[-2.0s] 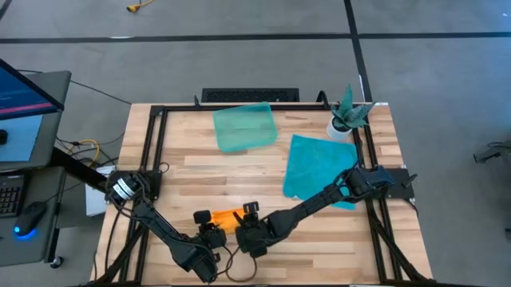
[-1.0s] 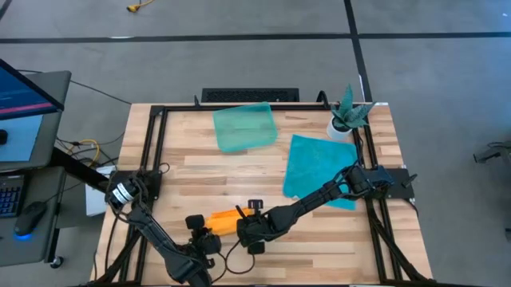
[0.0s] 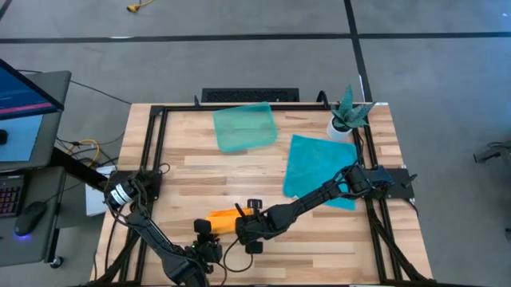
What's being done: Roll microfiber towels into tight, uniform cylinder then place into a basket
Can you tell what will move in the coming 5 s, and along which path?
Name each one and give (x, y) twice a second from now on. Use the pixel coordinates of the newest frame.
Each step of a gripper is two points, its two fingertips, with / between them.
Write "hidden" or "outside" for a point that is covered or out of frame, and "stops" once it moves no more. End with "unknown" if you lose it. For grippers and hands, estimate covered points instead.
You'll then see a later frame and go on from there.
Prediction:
orange microfiber towel: (228, 221) (229, 220) (229, 220) (229, 220) (230, 219) (229, 225) (227, 231) (225, 232) (223, 234) (222, 231) (222, 229)
robot's left gripper: (219, 235)/(219, 239) (219, 233)/(219, 237) (220, 231)/(220, 239) (222, 232)/(222, 239) (217, 216)/(218, 222) (218, 217)/(218, 221) (212, 238)/(212, 238) (207, 242)/(207, 243) (212, 235)/(212, 236) (214, 234)/(214, 234) (207, 229)/(207, 230)
robot's right gripper: (245, 228)/(245, 227) (245, 228)/(245, 228) (245, 229)/(245, 228) (245, 229)/(245, 228) (245, 231)/(245, 229) (246, 232)/(246, 231) (247, 249)/(247, 248) (244, 269)/(243, 268) (248, 264)/(248, 263) (254, 262)/(254, 260) (258, 255)/(258, 254)

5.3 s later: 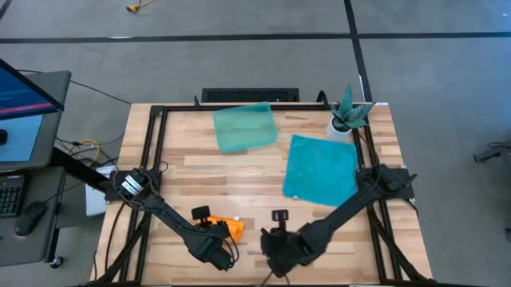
robot's left gripper: (207, 230)/(207, 230) (207, 230)/(207, 231) (207, 231)/(207, 232) (207, 231)/(207, 232) (207, 231)/(207, 232) (209, 230)/(209, 231) (219, 227)/(219, 227) (221, 227)/(221, 227) (221, 227)/(222, 227) (222, 222)/(223, 228) (207, 211)/(209, 218)
robot's right gripper: (266, 236)/(266, 235) (290, 213)/(290, 213) (274, 223)/(274, 221) (246, 231)/(246, 218) (234, 233)/(234, 219) (233, 233)/(234, 219) (240, 234)/(241, 221) (244, 231)/(246, 221) (244, 231)/(244, 229) stops

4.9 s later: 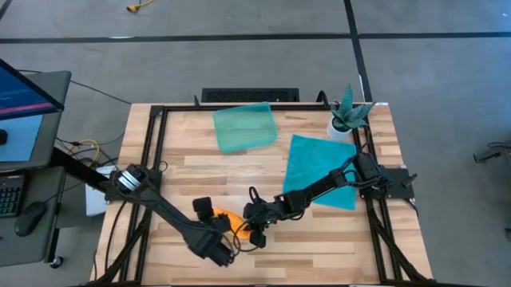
orange microfiber towel: (229, 224) (228, 224) (228, 224) (229, 224) (231, 222) (234, 219) (236, 216) (237, 188) (237, 158) (240, 127) (244, 126)
robot's left gripper: (210, 213)/(212, 221) (205, 206)/(207, 212) (214, 216)/(216, 221) (211, 209)/(216, 219) (215, 215)/(220, 225) (220, 221)/(220, 223) (224, 214)/(224, 215) (227, 190)/(227, 190) (231, 160)/(231, 161) (228, 127)/(229, 127) (235, 131)/(235, 131)
robot's right gripper: (246, 230)/(246, 230) (247, 231)/(247, 230) (246, 231)/(247, 230) (247, 231)/(247, 230) (247, 231)/(247, 230) (246, 230)/(246, 229) (250, 217)/(250, 217) (250, 186)/(250, 186) (245, 155)/(245, 154) (252, 121)/(252, 120) (257, 123)/(257, 122)

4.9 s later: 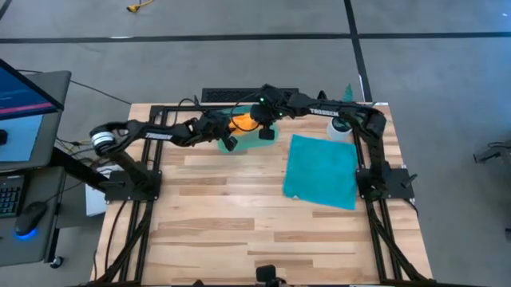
orange microfiber towel: (244, 124) (246, 134) (248, 141) stops
robot's left gripper: (234, 128)/(235, 128) (236, 145)/(237, 145) (234, 146)/(236, 148) (234, 139)/(237, 144) (221, 137)/(224, 142) stops
robot's right gripper: (255, 120)/(255, 120) (261, 130)/(261, 130) (261, 138)/(261, 138) (261, 138)/(261, 138) (262, 142)/(261, 141) (264, 145)/(263, 136) (261, 140)/(260, 130) (257, 144)/(256, 139) (259, 142)/(259, 141) (258, 140)/(258, 140) (258, 147)/(258, 146)

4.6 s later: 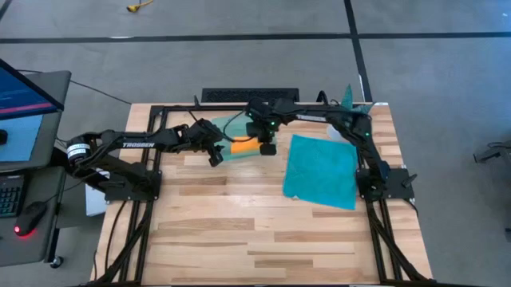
robot's left gripper: (222, 140)/(225, 146) (220, 137)/(223, 143) (220, 137)/(223, 143) (219, 141)/(222, 146) (224, 154)/(226, 161) (221, 152)/(224, 159) (225, 159)/(227, 165) (226, 167)/(228, 175) (231, 183)/(232, 191) stops
robot's right gripper: (258, 143)/(258, 143) (258, 147)/(258, 146) (261, 146)/(260, 139) (270, 151)/(270, 144) (283, 169)/(284, 164) (282, 184)/(283, 180) (280, 192)/(282, 187) (280, 191)/(282, 186) (280, 187)/(283, 182) (287, 182)/(291, 178) (292, 180)/(296, 177)

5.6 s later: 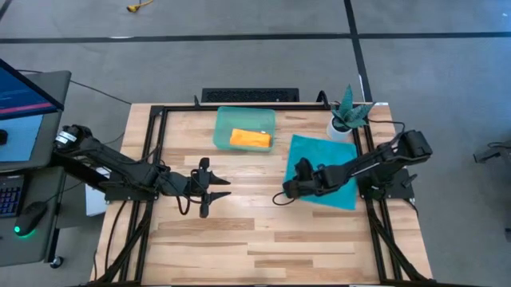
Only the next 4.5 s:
teal microfiber towel: (322, 171) (312, 173) (304, 180) (304, 180) (304, 180) (304, 180) (304, 180) (304, 180) (293, 186) (280, 194)
robot's left gripper: (231, 183)/(231, 192) (231, 183)/(231, 192) (231, 183)/(231, 192) (239, 190)/(238, 198) (257, 196)/(256, 203) (273, 208)/(271, 215) (275, 204)/(274, 211) (272, 210)/(272, 211) (256, 211)/(256, 211) (239, 221)/(239, 221)
robot's right gripper: (293, 178)/(297, 176) (279, 185)/(283, 183) (270, 196)/(273, 193) (272, 196)/(275, 192) (302, 185)/(306, 181) (301, 183)/(304, 179) (296, 186)/(300, 181) (298, 187)/(302, 183) (310, 194)/(313, 189) (311, 212)/(314, 207)

